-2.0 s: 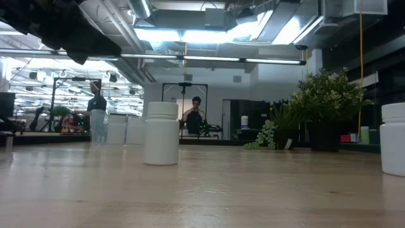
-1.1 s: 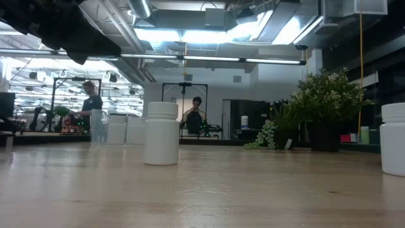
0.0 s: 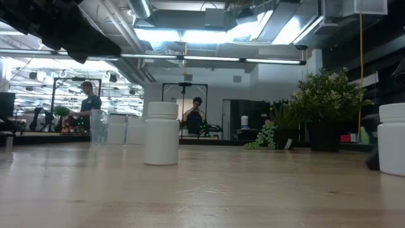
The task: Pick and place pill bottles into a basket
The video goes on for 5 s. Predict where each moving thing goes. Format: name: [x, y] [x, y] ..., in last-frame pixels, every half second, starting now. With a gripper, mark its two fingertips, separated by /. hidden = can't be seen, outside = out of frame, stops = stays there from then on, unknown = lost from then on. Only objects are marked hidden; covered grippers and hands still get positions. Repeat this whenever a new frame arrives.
white pill bottle: [399, 140] [400, 139] [391, 106] [340, 89] [287, 69] [250, 61] [228, 62] [209, 65] [192, 60] [184, 58] [184, 58]
robot's left gripper: [120, 52]/[120, 51] [120, 51]/[120, 51] [126, 48]/[126, 45] [130, 38]/[129, 31] [133, 42]/[131, 32] [152, 60]/[153, 54] [163, 60]/[163, 53] [167, 57]/[166, 49] [181, 59]/[181, 53] [187, 47]/[187, 40] [189, 51]/[189, 45]
robot's right gripper: outside/[385, 171] outside/[402, 174] outside/[382, 138] [353, 105]/[328, 112] [292, 82]/[275, 89] [248, 72]/[239, 77] [225, 72]/[219, 77] [201, 77]/[198, 80] [181, 72]/[180, 75] [179, 69]/[178, 71] [179, 69]/[178, 71]

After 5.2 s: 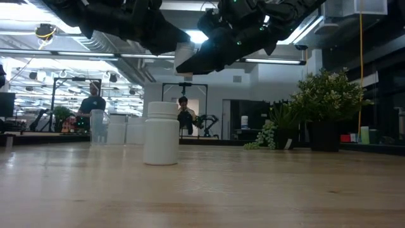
white pill bottle: [184, 58] [185, 59] [185, 60] [180, 62] [160, 63] [142, 68] [134, 83] [136, 93] [142, 105] [144, 112] [145, 120]
robot's left gripper: [191, 46]/[191, 40] [189, 51]/[189, 45] [189, 52]/[188, 48] [187, 52]/[186, 49] [164, 49]/[165, 48] [144, 62]/[146, 60] [136, 74]/[139, 74] [138, 84]/[141, 84] [145, 97]/[148, 96] [147, 106]/[150, 106] [147, 113]/[150, 113]
robot's right gripper: [180, 70]/[178, 72] [180, 70]/[179, 73] [180, 70]/[179, 73] [181, 68]/[179, 72] [203, 69]/[202, 70] [213, 87]/[213, 87] [212, 81]/[212, 81] stops

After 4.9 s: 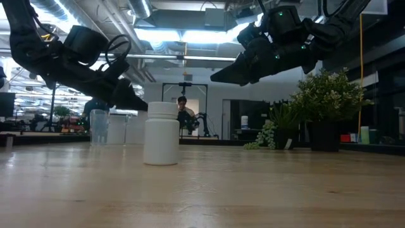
white pill bottle: [146, 118] [145, 126] [144, 127] [144, 127] [144, 128] [144, 129] stops
robot's left gripper: [148, 110]/[151, 110] [149, 116]/[152, 116] [149, 117]/[152, 117] [149, 117]/[153, 117] [149, 118]/[153, 118] [148, 119]/[152, 120] [148, 120]/[152, 120] [151, 118]/[155, 118] [155, 105]/[159, 104] [156, 83]/[156, 79] [143, 58]/[139, 53]

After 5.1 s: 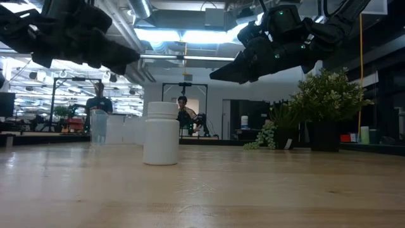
robot's left gripper: [140, 56]/[136, 53] [124, 69]/[123, 68] [131, 78]/[122, 75] [138, 79]/[126, 72] [151, 69]/[142, 62] [162, 72]/[152, 64] [163, 67]/[149, 59] [171, 51]/[157, 45] [173, 53]/[155, 47] [168, 58]/[151, 45] [176, 75]/[154, 62]
robot's right gripper: [212, 77]/[212, 77] [213, 78]/[213, 78] [213, 80]/[213, 81] [214, 81]/[214, 81] [235, 67]/[235, 67] [249, 75]/[249, 75] stops

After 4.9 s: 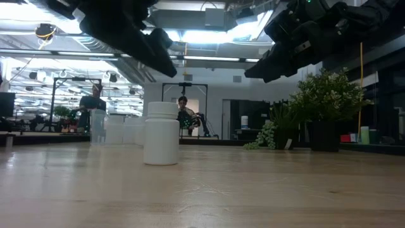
white pill bottle: [161, 134] [161, 134] [161, 134] [162, 134] [163, 134] [154, 123] [145, 111] [138, 101] [140, 95] [135, 97] [126, 106]
robot's left gripper: [173, 74]/[152, 62] [176, 107]/[157, 99] [173, 112]/[152, 107] [172, 113]/[152, 112] [170, 112]/[153, 113] [161, 114]/[144, 114] [145, 102]/[130, 102] [140, 82]/[129, 82] [140, 79]/[139, 79] [137, 84]/[138, 85] [125, 93]/[126, 93]

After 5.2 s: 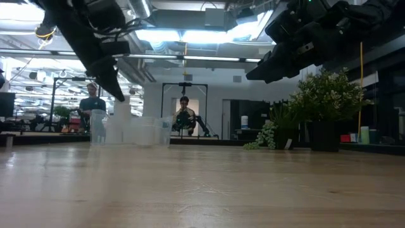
white pill bottle: [122, 110] [120, 121] [126, 128] stops
robot's left gripper: [121, 99]/[123, 100] [119, 107]/[121, 109] [125, 117]/[127, 119] [124, 117]/[127, 120] [124, 116]/[127, 119] [132, 88]/[132, 88] [120, 72]/[119, 71] [125, 76]/[125, 76] [114, 74]/[114, 74] [124, 68]/[124, 68] [140, 76]/[140, 76]
robot's right gripper: [250, 76]/[250, 76] [250, 75]/[249, 76] [250, 75]/[249, 76] [250, 75]/[250, 76] [250, 75]/[250, 76] [250, 76]/[250, 76] [252, 79]/[252, 79] [251, 83]/[251, 83] [245, 74]/[244, 74] [286, 65]/[286, 65] [345, 54]/[344, 54]

